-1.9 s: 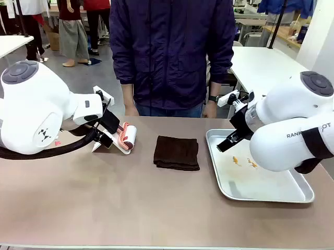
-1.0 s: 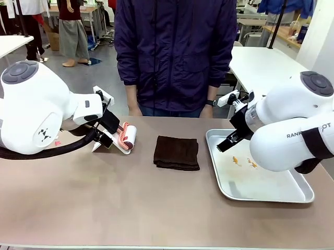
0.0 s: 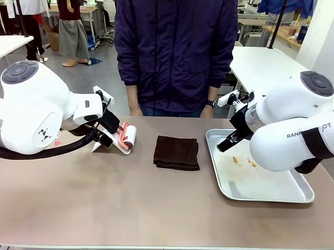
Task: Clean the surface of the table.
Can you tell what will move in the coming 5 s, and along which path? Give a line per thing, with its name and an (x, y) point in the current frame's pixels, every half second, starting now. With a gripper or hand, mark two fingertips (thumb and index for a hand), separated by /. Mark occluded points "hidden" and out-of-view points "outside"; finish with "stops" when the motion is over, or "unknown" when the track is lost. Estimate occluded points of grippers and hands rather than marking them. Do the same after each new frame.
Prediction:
robot's left gripper: (109, 147)/(90, 135) (111, 148)/(91, 137) (98, 137)/(74, 135) (46, 103)/(31, 116) outside outside outside outside outside (38, 93)/(20, 110) (75, 95)/(57, 109)
robot's right gripper: (236, 136)/(219, 148) (238, 142)/(221, 153) (254, 148)/(235, 146) (290, 129)/(280, 112) (327, 139)/(326, 117) outside outside outside (328, 129)/(320, 107) (265, 118)/(247, 105) (223, 130)/(200, 125)

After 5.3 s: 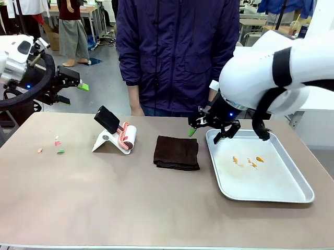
pink lint roller with black handle: (118, 129) (118, 129) (118, 129) (118, 129) (118, 129) (118, 129) (118, 129) (118, 129) (119, 128) (121, 124) (120, 111)
dark brown cloth: (176, 153) (176, 153) (176, 153) (176, 153) (176, 153) (176, 153) (176, 153) (176, 153) (175, 153) (175, 153) (181, 147)
robot's left gripper: (88, 90)/(71, 103) (93, 94)/(76, 106) (98, 100)/(82, 112) (110, 108)/(93, 120) (109, 113)/(93, 124) (112, 114)/(96, 124) (112, 116)/(97, 125) (108, 118)/(99, 124) (107, 117)/(104, 120) (109, 113)/(105, 116) (106, 100)/(103, 104)
robot's right gripper: (214, 142)/(191, 134) (211, 146)/(188, 136) (208, 148)/(185, 138) (199, 154)/(178, 145) (200, 158)/(178, 149) (199, 156)/(178, 149) (198, 155)/(178, 149) (193, 155)/(180, 151) (186, 153)/(183, 152) (186, 153)/(184, 152) (181, 137)/(179, 135)

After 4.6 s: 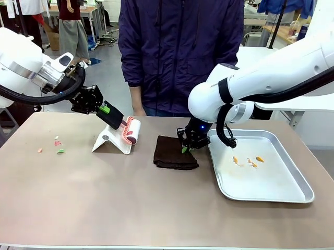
pink lint roller with black handle: (121, 123) (120, 108) (91, 98) (56, 108) (21, 118) (7, 122) stops
dark brown cloth: (175, 153) (182, 146) (201, 143) (246, 140) (290, 136) (307, 135) stops
hand on the left: (147, 120)/(143, 128) (147, 120)/(144, 128) (147, 120)/(144, 127) (147, 120)/(143, 127) (146, 120)/(142, 127) (145, 120)/(142, 127) (146, 120)/(142, 127) (131, 116)/(125, 124) (105, 109)/(95, 119) (84, 104)/(72, 115) (84, 105)/(72, 116)
robot's left gripper: (109, 112)/(106, 115) (104, 97)/(101, 101) (66, 85)/(66, 91) outside outside outside stops
robot's right gripper: (185, 152)/(183, 152) (181, 133)/(179, 131) (204, 129)/(203, 127) (259, 122)/(259, 119) (316, 114)/(318, 110) (318, 122)/(320, 119) stops

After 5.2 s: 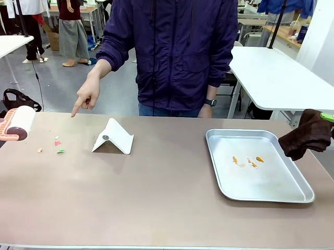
pink lint roller with black handle: (6, 123) (1, 137) (3, 146) (11, 151) (23, 150) (40, 145) (50, 141) (46, 126) (22, 109) (10, 105) (11, 106)
hand on the left: (84, 105)/(72, 117) (82, 105)/(70, 117) (82, 106)/(70, 117) (81, 107)/(69, 118) (83, 108)/(75, 118) (124, 110)/(119, 116) (127, 121)/(123, 126) (125, 125)/(122, 131) (128, 122)/(125, 129) (136, 119)/(132, 127) (143, 119)/(139, 126)
hand on the right: (198, 121)/(201, 128) (197, 121)/(200, 128) (196, 121)/(199, 128) (194, 121)/(198, 128) (191, 121)/(194, 129) (189, 121)/(193, 129) (193, 124)/(197, 131) (196, 124)/(199, 132) (195, 122)/(199, 129) (196, 121)/(200, 128) (199, 121)/(203, 128)
robot's left gripper: outside outside outside outside outside (18, 139)/(15, 144) (30, 135)/(27, 140) (29, 122)/(26, 127) outside outside outside

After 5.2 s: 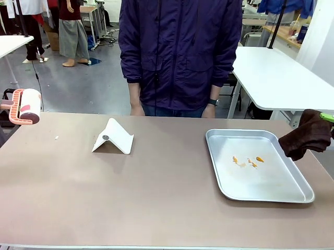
pink lint roller with black handle: (11, 106) (20, 115) (26, 124) (23, 131) (27, 134) (41, 132) (54, 123) (67, 114) (53, 85) (40, 104) (27, 124)
robot's left gripper: outside outside (0, 117)/outside outside (4, 127)/(1, 132) (22, 127)/(19, 131) (48, 122)/(45, 126) (50, 107)/(48, 111) (26, 82)/(26, 88) outside outside

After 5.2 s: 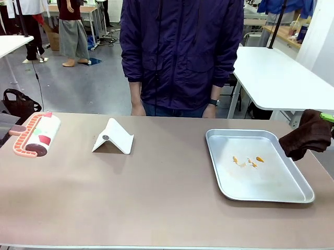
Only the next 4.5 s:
dark brown cloth: (307, 135) (307, 135) (307, 135) (299, 141) (287, 153) (280, 157) (275, 160) (271, 161) (258, 162) (249, 162)
robot's right gripper: (319, 120)/(321, 117) (319, 120)/(321, 117) (319, 120)/(321, 117) (310, 125)/(311, 122) (291, 141)/(290, 140) (283, 146)/(282, 145) (277, 153)/(275, 152) (270, 155)/(269, 154) (253, 156)/(252, 156) (236, 160)/(235, 160)

